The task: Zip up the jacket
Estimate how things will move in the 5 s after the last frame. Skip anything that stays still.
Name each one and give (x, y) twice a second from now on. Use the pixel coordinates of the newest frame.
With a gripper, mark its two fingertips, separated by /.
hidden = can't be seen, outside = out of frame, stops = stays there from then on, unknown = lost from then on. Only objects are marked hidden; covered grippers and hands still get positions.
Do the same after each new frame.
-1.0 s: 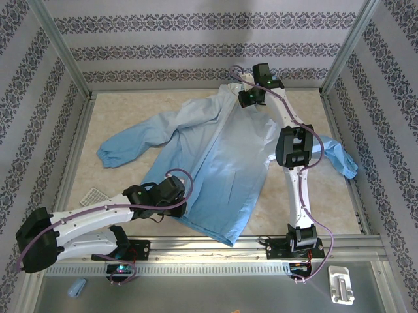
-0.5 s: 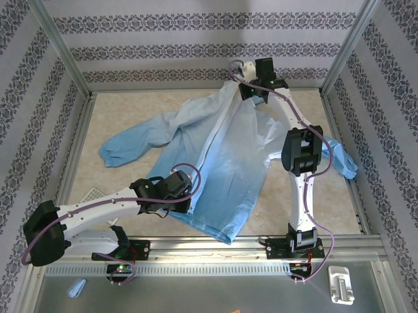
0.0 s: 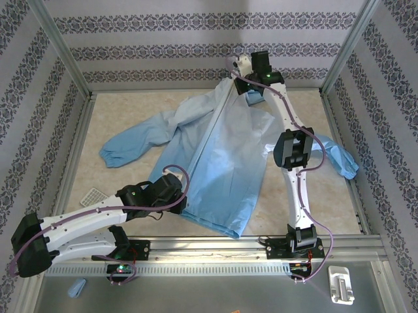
blue and white jacket: (216, 151) (215, 156) (215, 154) (215, 155) (215, 156) (215, 156) (228, 148) (224, 151) (224, 153) stops
robot's left gripper: (183, 202)/(184, 202) (178, 206)/(179, 206) (179, 204)/(180, 205) (180, 202)/(181, 202) (174, 208)/(180, 209) (173, 206)/(183, 209) (175, 157)/(176, 157) (150, 167)/(151, 168) (147, 171)/(148, 172) (143, 174)/(144, 175) (141, 172)/(142, 173)
robot's right gripper: (239, 82)/(240, 82) (241, 101)/(241, 101) (240, 86)/(240, 86) (243, 91)/(243, 91) (244, 101)/(244, 101) (243, 96)/(243, 96) (271, 78)/(272, 78) (261, 98)/(261, 98) (261, 112)/(261, 112) (261, 111)/(261, 111) (267, 104)/(267, 104)

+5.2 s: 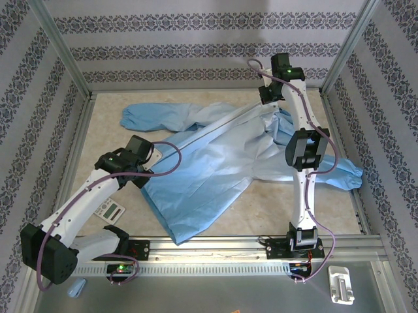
blue and white jacket: (222, 154) (217, 152) (212, 147) (210, 146) stops
robot's left gripper: (140, 172)/(141, 173) (132, 169)/(133, 169) (129, 158)/(130, 158) (120, 144)/(121, 144) (104, 124)/(125, 130) (100, 139)/(128, 141) (109, 153)/(135, 155) (118, 158)/(142, 159) (126, 149)/(148, 152) (126, 141)/(148, 143) (127, 143)/(148, 144)
robot's right gripper: (268, 99)/(268, 99) (274, 97)/(274, 97) (273, 90)/(273, 90) (270, 87)/(270, 87) (268, 81)/(286, 77) (276, 119)/(300, 118) (276, 146)/(299, 148) (274, 148)/(297, 150) (273, 140)/(296, 142) stops

